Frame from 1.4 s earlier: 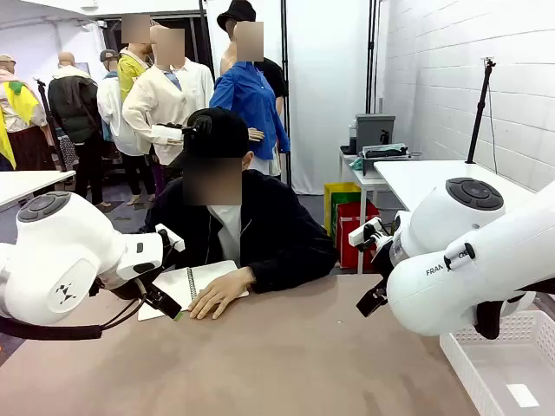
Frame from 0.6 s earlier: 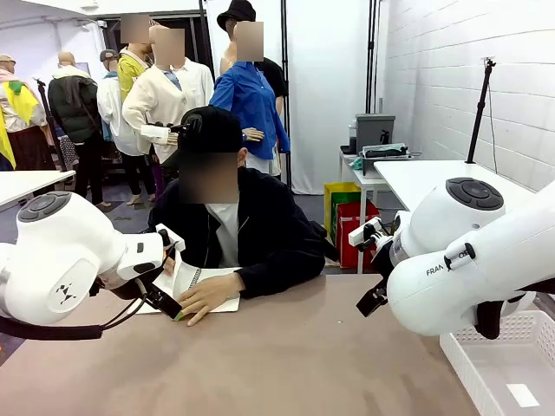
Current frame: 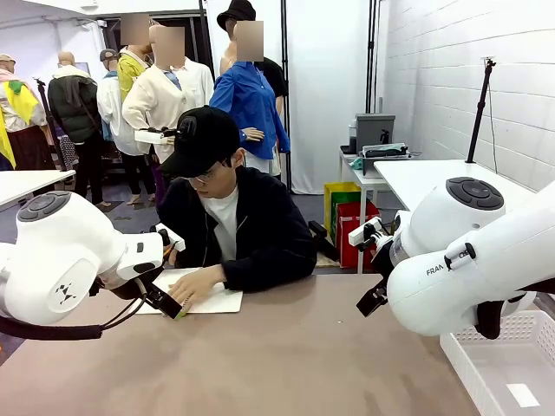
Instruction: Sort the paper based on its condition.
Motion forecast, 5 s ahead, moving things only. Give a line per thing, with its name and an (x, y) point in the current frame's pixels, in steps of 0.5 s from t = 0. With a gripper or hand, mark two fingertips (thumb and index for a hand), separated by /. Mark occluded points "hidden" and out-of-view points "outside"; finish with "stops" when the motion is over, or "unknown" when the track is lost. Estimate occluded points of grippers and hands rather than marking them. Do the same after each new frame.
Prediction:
spiral notebook: (193, 290) (203, 287) (214, 284) (221, 282) (176, 297) (175, 297) (172, 297) (170, 297) (163, 300) (152, 304) (137, 309)
orange pencil: (165, 255) (175, 251) (185, 247) (186, 244) (127, 271) (131, 275) (140, 275) (148, 274) (148, 269) (143, 260) (149, 250)
white sheet of paper: hidden hidden hidden hidden hidden hidden hidden (195, 297) (189, 299) (180, 301) (166, 304)
hand on the left: (172, 258)/(165, 269) (184, 248)/(173, 262) (196, 238)/(182, 255) (199, 235)/(181, 252) (136, 282)/(125, 279) (140, 286)/(128, 285) (150, 283)/(134, 290) (160, 281)/(140, 295) (161, 272)/(142, 289) (155, 258)/(142, 274) (155, 249)/(154, 269)
hand on the right: (178, 283)/(167, 296) (194, 274)/(188, 286) (209, 265)/(209, 275) (222, 260)/(227, 269) (230, 288)/(233, 299) (197, 299)/(202, 317) (189, 293)/(187, 309) (181, 287)/(172, 301) (179, 285)/(168, 297) (180, 286)/(171, 297) (175, 289)/(167, 300)
robot's left gripper: (183, 319)/(157, 301) (184, 318)/(158, 300) (187, 308)/(159, 292) (185, 286)/(155, 271) (180, 258)/(150, 243) (173, 250)/(144, 234) (173, 247)/(144, 231) (174, 224)/(145, 209) (172, 207)/(143, 194) (169, 203)/(142, 187) (168, 201)/(141, 186)
robot's right gripper: (392, 293)/(363, 314) (389, 294)/(359, 315) (372, 292)/(339, 309) (365, 257)/(330, 274) (370, 225)/(334, 241) (378, 211)/(342, 227) (386, 208)/(350, 223) (383, 187)/(345, 200) (381, 170)/(343, 179) (386, 161)/(348, 169) (384, 158)/(345, 165)

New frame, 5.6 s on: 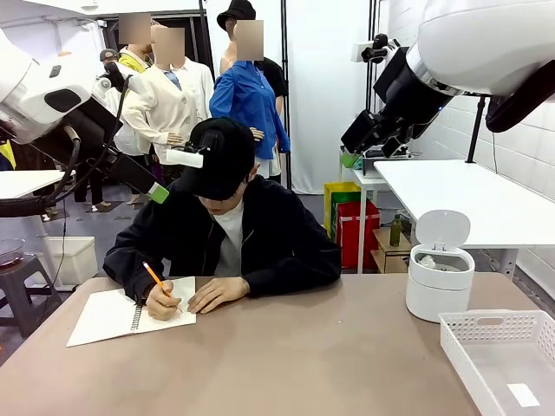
robot's left gripper: (168, 200)/(140, 184) (168, 200)/(140, 184) (167, 186)/(140, 172) (147, 186)/(123, 168) (139, 182)/(114, 164) (134, 177)/(109, 158) (129, 171)/(104, 153) stops
robot's right gripper: (383, 156)/(345, 164) (383, 156)/(345, 164) (376, 150)/(337, 155) (375, 133)/(335, 138) (380, 131)/(340, 136) (383, 126)/(343, 135) (391, 123)/(351, 130) (396, 127)/(354, 135) (392, 133)/(351, 139) stops

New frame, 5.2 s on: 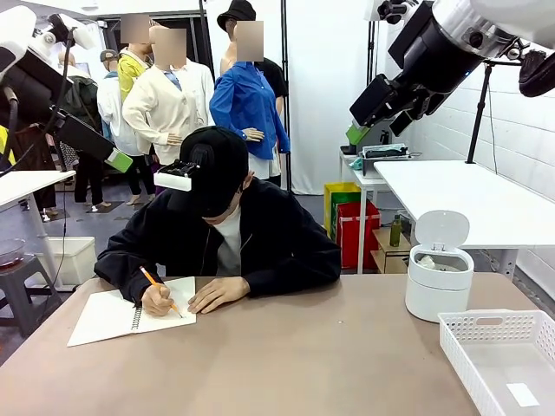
spiral notebook: (137, 309) (137, 309) (137, 309) (137, 309) (137, 309) (137, 309) (145, 309) (159, 308) stops
orange pencil: (160, 292) (159, 292) (158, 292) (156, 291) (156, 292) (154, 292) (134, 292) (138, 305) (144, 309) stops
white sheet of paper: (166, 304) (166, 304) (166, 304) (166, 304) (166, 304) (166, 304) (174, 306) (187, 309) stops
hand on the left: (165, 296)/(173, 304) (164, 296)/(170, 304) (162, 295)/(169, 304) (160, 295)/(167, 304) (160, 296)/(167, 304) (157, 296)/(162, 305) (136, 296)/(136, 310) (141, 308)/(135, 322) (151, 314)/(142, 329) (156, 312)/(147, 328) (157, 312)/(147, 329)
hand on the right: (196, 293)/(188, 303) (196, 293)/(188, 303) (196, 293)/(188, 303) (196, 293)/(188, 303) (196, 293)/(188, 303) (196, 293)/(188, 303) (199, 284)/(190, 301) (192, 294)/(189, 319) (171, 313)/(170, 333) (178, 310)/(171, 326) (189, 309)/(180, 320)
robot's left gripper: (130, 168)/(104, 151) (130, 168)/(104, 151) (117, 172)/(89, 156) (91, 165)/(62, 149) stops

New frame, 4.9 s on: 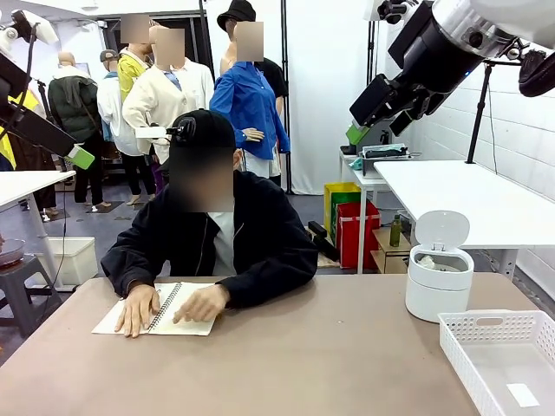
white sheet of paper: (189, 309) (191, 301) (191, 295) (192, 296) (197, 293) (204, 294) (219, 294) (219, 295) (213, 291) (204, 284) (194, 277)
hand on the left: (157, 312)/(147, 328) (159, 310)/(147, 330) (159, 309)/(147, 330) (156, 310)/(147, 330) (155, 314)/(145, 330) (155, 314)/(145, 330) (155, 315)/(145, 330) (155, 314)/(145, 330) (166, 301)/(156, 320) (184, 280)/(175, 304) (202, 259)/(194, 287)
hand on the right: (186, 310)/(174, 322) (203, 303)/(196, 313) (211, 297)/(200, 307) (211, 294)/(208, 301) (211, 295)/(216, 299) (224, 293)/(224, 299) (249, 294)/(235, 304) (247, 293)/(234, 304) (235, 289)/(225, 301) (214, 282)/(211, 296) (193, 276)/(198, 290)

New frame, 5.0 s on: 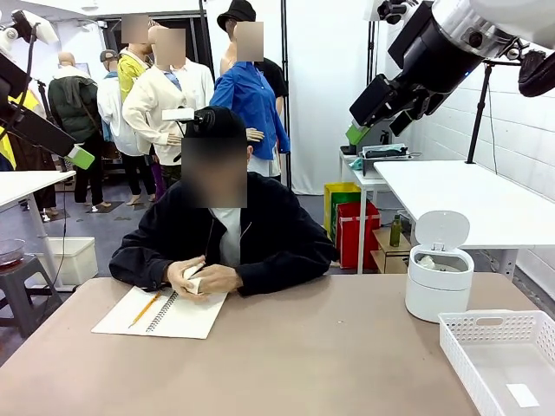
white sheet of paper: (194, 277) (187, 261) (194, 253) (200, 254) (233, 268) (287, 291) (332, 312) (334, 319) (336, 324) stops
hand on the left: (202, 259)/(194, 287) (187, 253)/(193, 267) (186, 243)/(200, 256) (187, 236)/(207, 262) (178, 245)/(200, 273) (162, 263)/(186, 280) (164, 267)/(182, 285) (166, 274)/(175, 293) (163, 280)/(164, 297) (152, 284)/(146, 295) (146, 305)/(134, 315)
hand on the right: (193, 276)/(198, 290) (194, 254)/(189, 249) (192, 245)/(181, 238) (194, 244)/(186, 249) (227, 258)/(224, 269) (278, 281)/(278, 293) (298, 300)/(305, 306) (255, 291)/(255, 298) (229, 286)/(224, 294) (228, 286)/(224, 295) (224, 283)/(210, 302)
robot's right gripper: (392, 133)/(351, 139) (392, 133)/(351, 139) (392, 133)/(351, 139) (392, 133)/(351, 139) (392, 133)/(351, 139) (392, 133)/(351, 139) (392, 133)/(351, 139) (392, 133)/(351, 139) (392, 133)/(351, 139) (392, 133)/(351, 139) (397, 166)/(355, 170)

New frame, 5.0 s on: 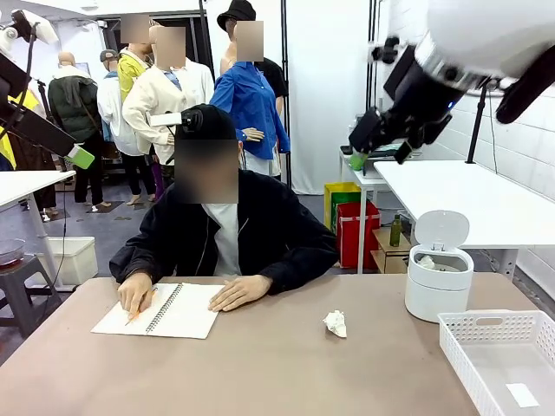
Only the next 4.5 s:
spiral notebook: (163, 310) (156, 308) (149, 305) (141, 302) stops
orange pencil: (142, 307) (150, 298) (158, 289) (166, 281) (171, 282) (171, 282) (167, 281) (164, 281) (170, 282) (170, 282)
hand on the left: (146, 305)/(134, 315) (155, 298)/(150, 308) (164, 291)/(166, 301) (173, 284)/(182, 294) (178, 286)/(185, 295) (178, 286)/(185, 296) (173, 286)/(181, 295) (170, 286)/(178, 294) (174, 284)/(183, 293) (174, 284)/(183, 293)
hand on the right: (224, 283)/(210, 302) (215, 283)/(203, 299) (206, 282)/(196, 296) (198, 281)/(189, 293) stops
robot's right gripper: (397, 166)/(355, 170) (407, 219)/(363, 223) (392, 259)/(350, 263) (368, 285)/(330, 292) (368, 285)/(331, 292) (367, 291)/(331, 298) (364, 300)/(329, 307) (359, 311)/(325, 317) (355, 321)/(322, 329) (353, 323)/(320, 331)

